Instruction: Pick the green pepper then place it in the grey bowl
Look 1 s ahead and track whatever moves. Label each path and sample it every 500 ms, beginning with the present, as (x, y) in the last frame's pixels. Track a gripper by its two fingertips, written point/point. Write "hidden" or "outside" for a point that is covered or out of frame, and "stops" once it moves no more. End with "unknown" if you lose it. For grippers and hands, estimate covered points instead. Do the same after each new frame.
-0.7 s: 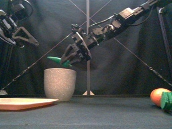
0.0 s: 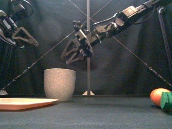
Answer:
left gripper: (38, 45)/(37, 46) (41, 42)/(39, 43) (45, 35)/(43, 37)
right gripper: (61, 59)/(67, 64) (94, 33)/(95, 40) (105, 37)/(105, 45)

